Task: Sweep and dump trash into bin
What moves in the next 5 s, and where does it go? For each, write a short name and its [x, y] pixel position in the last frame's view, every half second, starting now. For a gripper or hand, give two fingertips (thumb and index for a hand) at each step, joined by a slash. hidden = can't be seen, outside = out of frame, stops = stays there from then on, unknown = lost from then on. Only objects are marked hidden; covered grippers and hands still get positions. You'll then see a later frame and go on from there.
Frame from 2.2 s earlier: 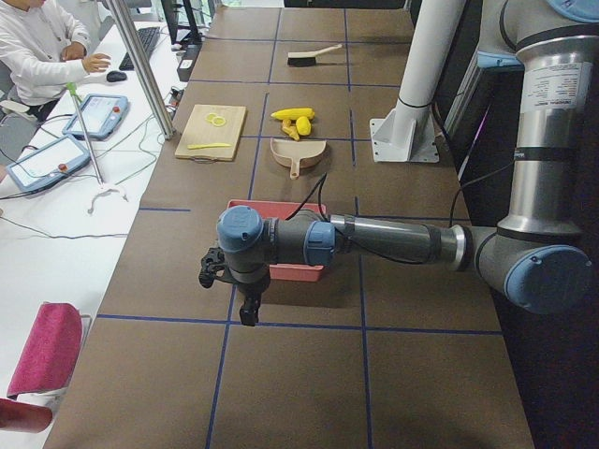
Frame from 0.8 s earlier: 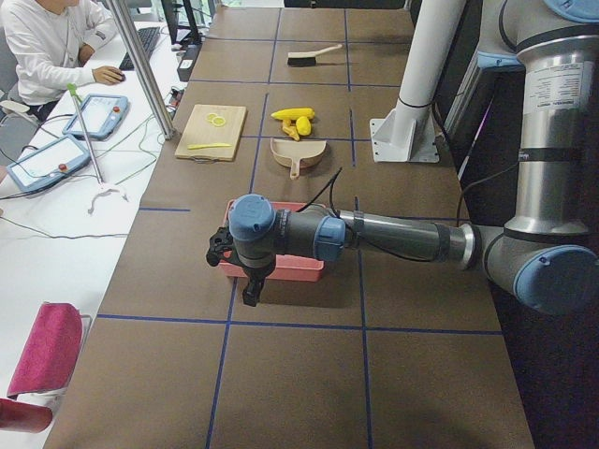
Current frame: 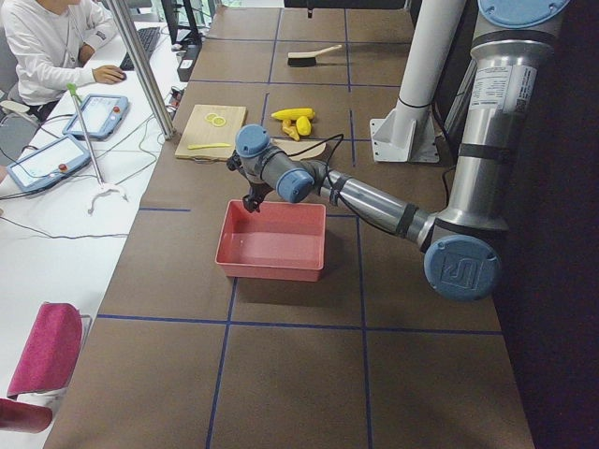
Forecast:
hand brush with black bristles: [312, 56] [312, 56] [312, 56] [312, 56] [312, 56] [310, 62] [308, 70] [306, 77] [306, 84] [308, 91] [311, 97]
robot's left gripper: [258, 211]/[278, 192] [271, 176]/[292, 163] [275, 168]/[296, 157] [277, 167]/[298, 156] [280, 165]/[302, 155] [281, 164]/[304, 161] [286, 168]/[309, 167] [287, 169]/[308, 170] [287, 172]/[298, 173] [283, 169]/[291, 170] [282, 165]/[290, 166]
robot's right gripper: [311, 19]/[310, 14] [318, 36]/[318, 29] [328, 47]/[326, 39] [331, 56]/[329, 48] [331, 57]/[330, 53] [331, 62]/[330, 60] [330, 67]/[329, 66] [327, 77]/[326, 75] [328, 85]/[328, 83] [330, 91]/[330, 88] [334, 96]/[333, 93]

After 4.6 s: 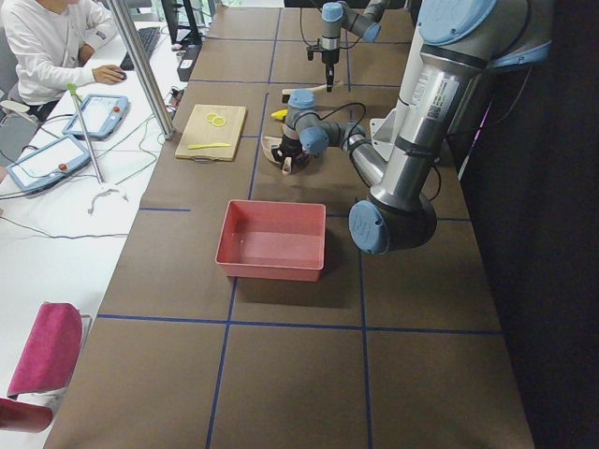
beige dustpan: [288, 152] [288, 148] [291, 143] [293, 139] [294, 134] [296, 130] [291, 126] [286, 123] [276, 137] [263, 160] [251, 182]
hand brush with black bristles: [309, 93] [311, 98] [310, 103] [309, 105] [309, 107] [308, 109] [303, 94] [297, 78] [297, 64] [300, 50] [302, 36]
yellow toy corn cob: [293, 114] [293, 114] [293, 114] [293, 116] [292, 118] [292, 121] [288, 116] [285, 112] [275, 126] [263, 148] [251, 170]
toy ginger root: hidden hidden [290, 129] [289, 128] [288, 127] [286, 126] [284, 123] [281, 120] [269, 135] [255, 157] [240, 180]
hand on the left: [81, 51]/[80, 62] [81, 51]/[80, 62] [81, 51]/[80, 62] [81, 51]/[80, 62] [81, 51]/[80, 62] [81, 51]/[80, 62] [108, 42]/[111, 48] [136, 33]/[143, 33] [136, 31]/[144, 31] [124, 34]/[131, 35] [113, 36]/[119, 38]
robot's left gripper: [283, 168]/[291, 170] [283, 164]/[291, 166] [286, 159]/[293, 160] [291, 149]/[298, 150] [291, 146]/[298, 147] [291, 145]/[298, 146] [290, 144]/[298, 145] [290, 140]/[297, 141] [284, 140]/[292, 139] [276, 159]/[284, 159] [258, 194]/[268, 194]
robot's right gripper: [332, 92]/[331, 89] [334, 97]/[334, 94] [333, 102]/[333, 100] [334, 106]/[333, 103] [333, 109]/[333, 106] [333, 109]/[333, 107] [327, 100]/[327, 97] [323, 83]/[323, 81] [314, 58]/[315, 56] [318, 41]/[318, 38] [323, 32]/[323, 30]

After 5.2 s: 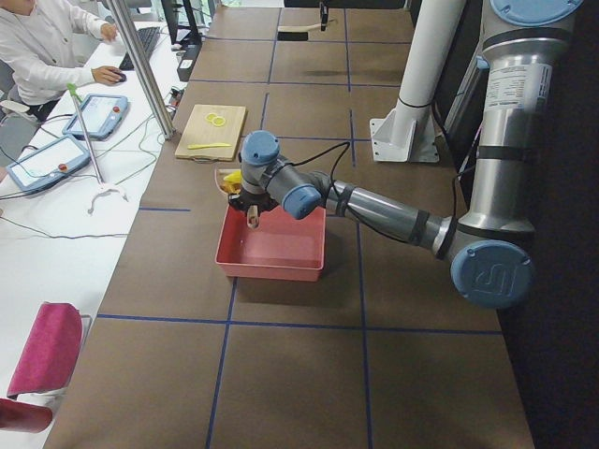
beige dustpan: [246, 190] [235, 214] [238, 235] [242, 251] [246, 262] [256, 230] [266, 187] [277, 155] [288, 152] [299, 150] [303, 151]
yellow toy corn cob: [247, 178] [236, 200] [250, 223] [262, 232] [267, 227] stops
toy ginger root: [235, 188] [223, 211] [237, 234] [249, 247] [258, 250] stops
yellow toy potato: hidden [253, 219] [259, 237] [273, 251] [297, 259] stops
hand on the left: [109, 37]/[114, 39] [60, 62]/[54, 64] [54, 65]/[47, 66] [55, 65]/[47, 67] [55, 65]/[48, 67] outside outside outside outside outside [60, 61]/[51, 64]
robot's left gripper: [249, 212]/[259, 212] [228, 242]/[240, 244] [221, 259]/[232, 263] [211, 272]/[221, 279] [210, 275]/[220, 282] [208, 241]/[219, 246] [236, 188]/[246, 190] [273, 172]/[281, 173] [291, 164]/[299, 165] [294, 164]/[302, 165] [282, 158]/[301, 162]

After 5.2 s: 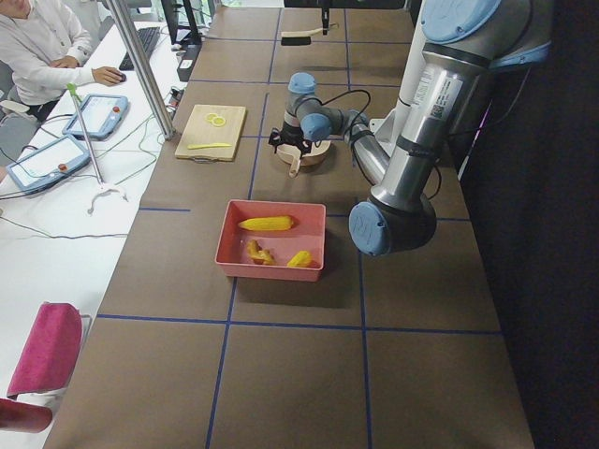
hand brush with black bristles: [306, 36] [309, 42] [310, 49] [310, 53] stops
hand on the right: [117, 70]/[124, 75] [117, 70]/[124, 75] [110, 63]/[117, 66] [92, 45]/[96, 44] [64, 17]/[61, 8] [56, 12]/[50, 1] [53, 13]/[46, 2] stops
hand on the left: [60, 61]/[51, 64] [135, 25]/[141, 26] [148, 24]/[157, 23] stops
robot's left gripper: [277, 153]/[300, 158] [262, 174]/[288, 176] [252, 199]/[280, 196] [249, 205]/[277, 202] [246, 206]/[275, 203] [237, 228]/[266, 222] [237, 301]/[260, 279] [247, 312]/[257, 281] [255, 310]/[261, 278] [260, 313]/[266, 282] [261, 314]/[266, 282]
robot's right gripper: [326, 35]/[326, 33] [329, 40]/[329, 38] [328, 48]/[327, 46] [329, 51]/[329, 49] [330, 52]/[329, 49] [327, 49]/[326, 41] [319, 31]/[318, 25] [317, 21]/[316, 14] [317, 18]/[315, 10] [317, 16]/[314, 9] [315, 12]/[312, 5]

